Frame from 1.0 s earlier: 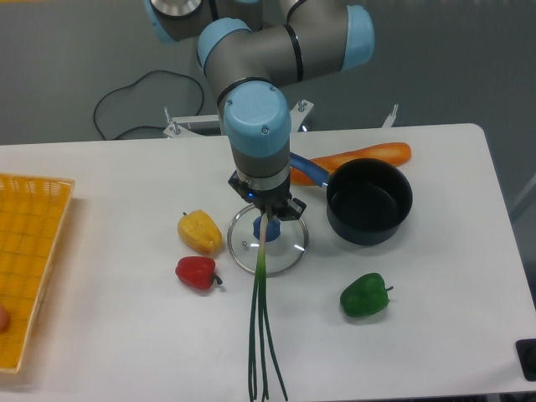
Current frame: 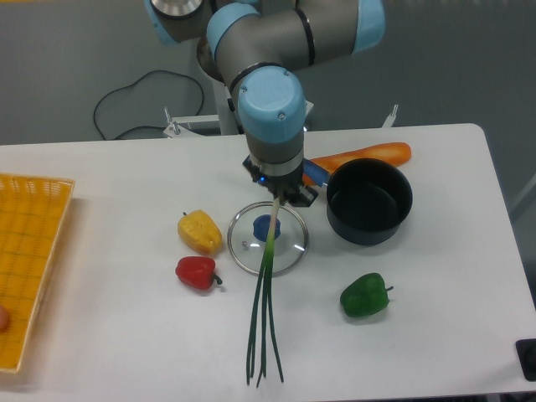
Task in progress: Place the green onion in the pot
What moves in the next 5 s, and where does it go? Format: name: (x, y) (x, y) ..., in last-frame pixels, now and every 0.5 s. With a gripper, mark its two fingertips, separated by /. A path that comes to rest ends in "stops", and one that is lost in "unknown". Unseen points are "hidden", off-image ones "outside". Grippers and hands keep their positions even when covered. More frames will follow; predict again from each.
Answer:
green onion: (266, 284) (280, 239) (316, 189) (356, 145) (382, 121) (391, 124) (388, 135) (380, 145) (376, 151) (374, 155) (372, 158)
gripper: (281, 200)/(281, 200) (305, 160)/(305, 160) (346, 122)/(346, 122) (392, 72)/(392, 72) (426, 47)/(426, 47) (435, 48)/(435, 48) (425, 69)/(425, 69) (414, 83)/(413, 82) (412, 90)/(411, 89) (413, 101)/(412, 100) (412, 108)/(411, 106)

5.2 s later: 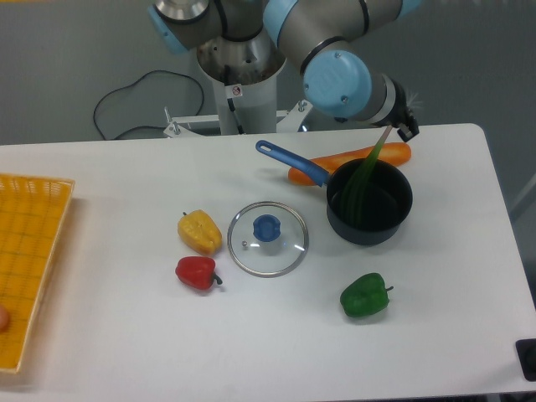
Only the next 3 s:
green onion: (371, 160) (376, 160) (381, 160) (388, 161) stops
gripper: (406, 113)/(405, 111) (408, 115)/(406, 112) (417, 110)/(414, 106) (424, 125)/(402, 92) (425, 128)/(399, 89) (400, 165)/(371, 129) (364, 192)/(334, 157)

